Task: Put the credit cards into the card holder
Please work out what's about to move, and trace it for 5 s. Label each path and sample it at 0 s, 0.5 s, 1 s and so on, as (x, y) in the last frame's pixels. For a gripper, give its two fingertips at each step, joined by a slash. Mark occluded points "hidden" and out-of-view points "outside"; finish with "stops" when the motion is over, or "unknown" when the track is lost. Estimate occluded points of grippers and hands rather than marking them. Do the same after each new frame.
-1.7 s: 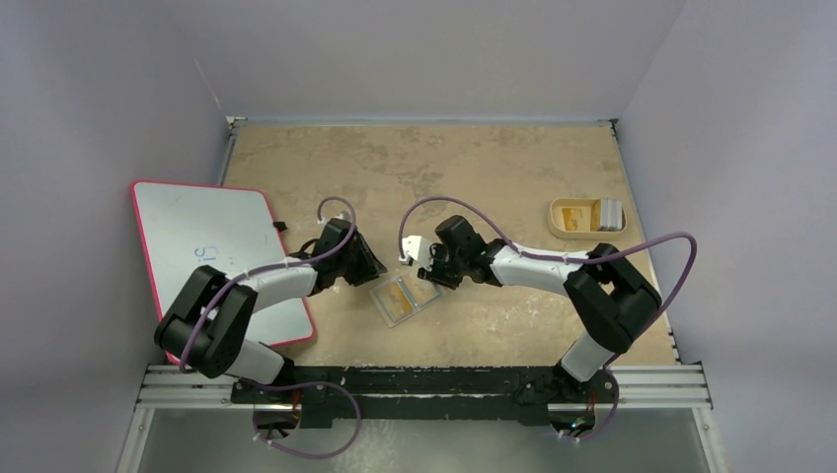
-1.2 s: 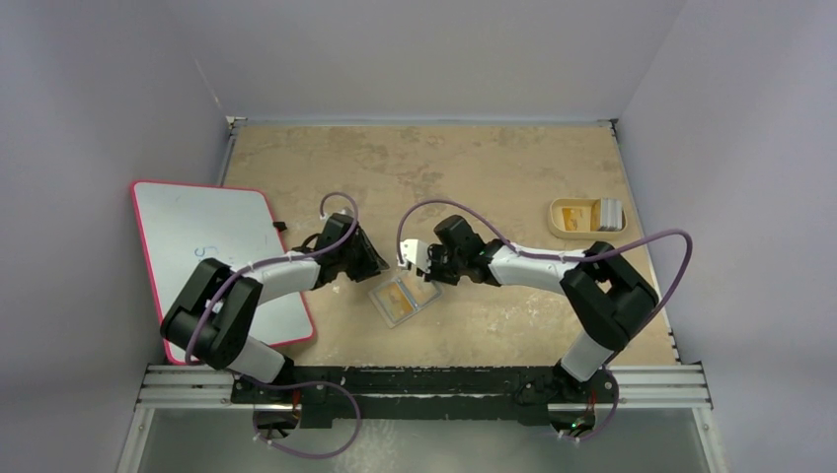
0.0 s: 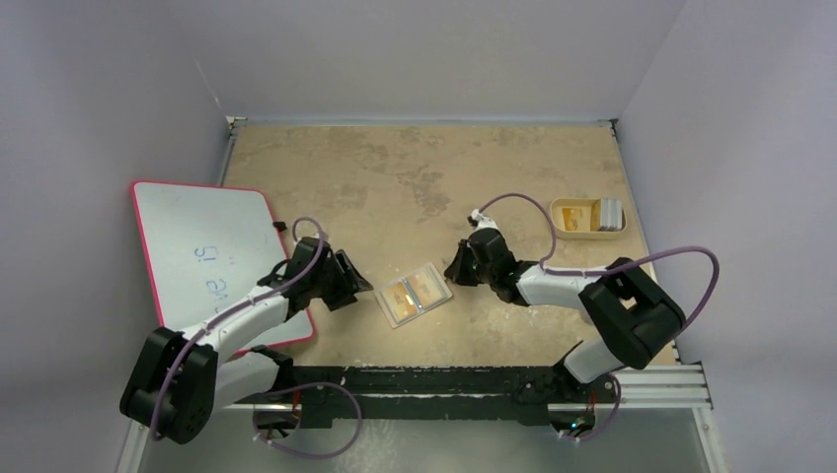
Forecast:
beige card holder: (413, 294) (417, 295) (422, 296) (424, 300) (422, 304) stops
robot's left gripper: (357, 297)/(371, 287) (381, 294)/(391, 283) (398, 281)/(407, 271) (405, 277)/(411, 271) (401, 283)/(408, 280) (406, 273)/(417, 269) (378, 289)/(379, 289) (408, 319)/(410, 319) (423, 301)/(424, 300) (421, 300)/(423, 299) (414, 299)/(416, 298)
robot's right gripper: (446, 272)/(446, 272) (446, 276)/(446, 276) (441, 277)/(441, 277) (432, 283)/(432, 283) (436, 284)/(436, 284) (438, 286)/(438, 286) (441, 286)/(441, 286) (439, 286)/(439, 286) (439, 286)/(439, 286) (439, 276)/(446, 276) (434, 275)/(439, 275)

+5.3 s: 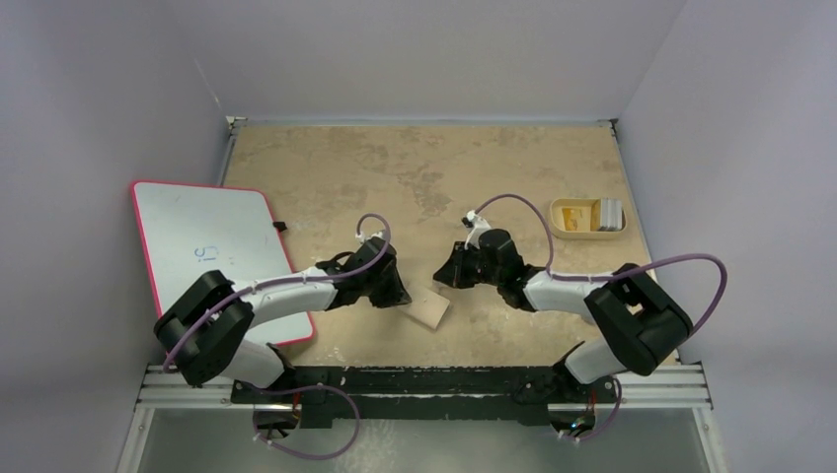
robot's right gripper: (435, 275)/(435, 275) (425, 289)/(426, 289) (427, 299)/(431, 298) (426, 289)/(429, 288) (427, 290)/(431, 289) (424, 296)/(427, 295) (421, 295)/(427, 293) (429, 297)/(434, 296) (420, 287)/(427, 285) (428, 297)/(433, 296) (430, 300)/(434, 300)

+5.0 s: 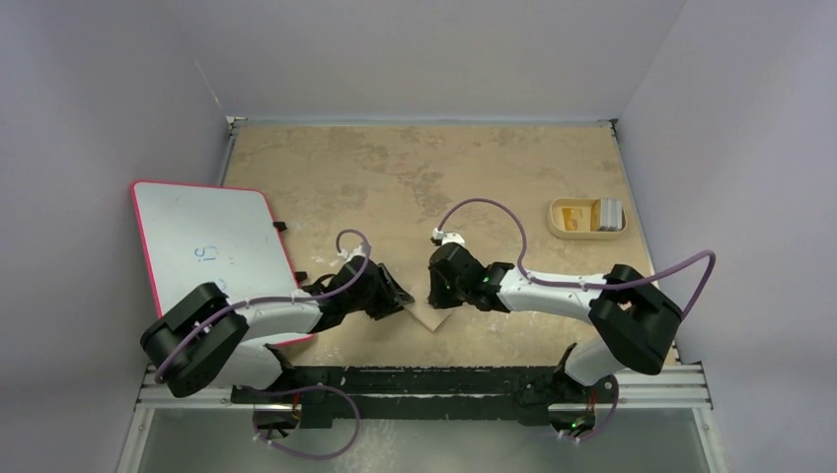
robot's left gripper: (402, 305)/(412, 298) (406, 287)/(408, 286) stops
robot's right gripper: (430, 300)/(434, 300) (430, 298)/(436, 297) (431, 273)/(437, 272) (429, 284)/(434, 283) (428, 285)/(431, 284) (430, 287)/(437, 285) (420, 275)/(427, 274) (422, 283)/(426, 282) (421, 278)/(427, 276) (428, 285)/(433, 284) (429, 286)/(431, 285)

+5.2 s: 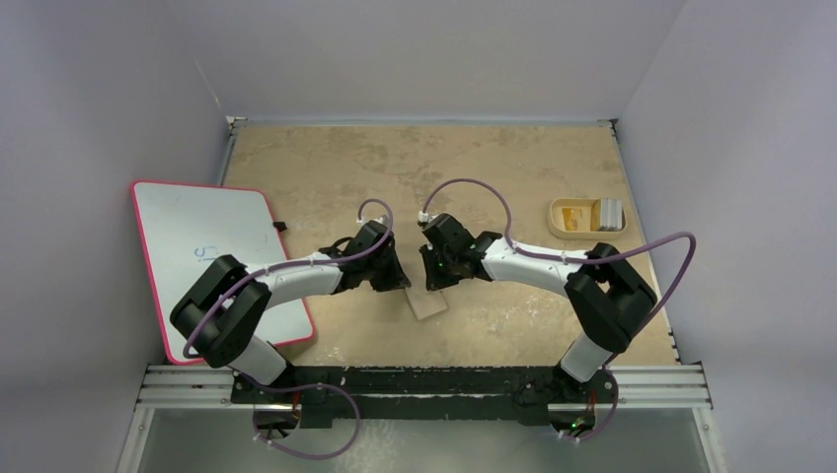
robot's left gripper: (407, 283)/(408, 283) (407, 283)/(408, 282) (406, 283)/(408, 282) (406, 282)/(408, 282) (406, 282)/(408, 282) (406, 282)/(408, 282) (406, 282)/(407, 282) (406, 283)/(407, 282) (402, 282)/(408, 279) (377, 235)/(399, 227) (326, 208)/(354, 203)
robot's right gripper: (428, 286)/(431, 285) (421, 279)/(426, 278) (421, 284)/(425, 283) (421, 280)/(426, 279) (425, 281)/(428, 280) (427, 288)/(430, 287) (426, 288)/(429, 287) (426, 290)/(427, 289) (426, 290)/(427, 290) (422, 271)/(433, 268) (434, 223)/(470, 219)

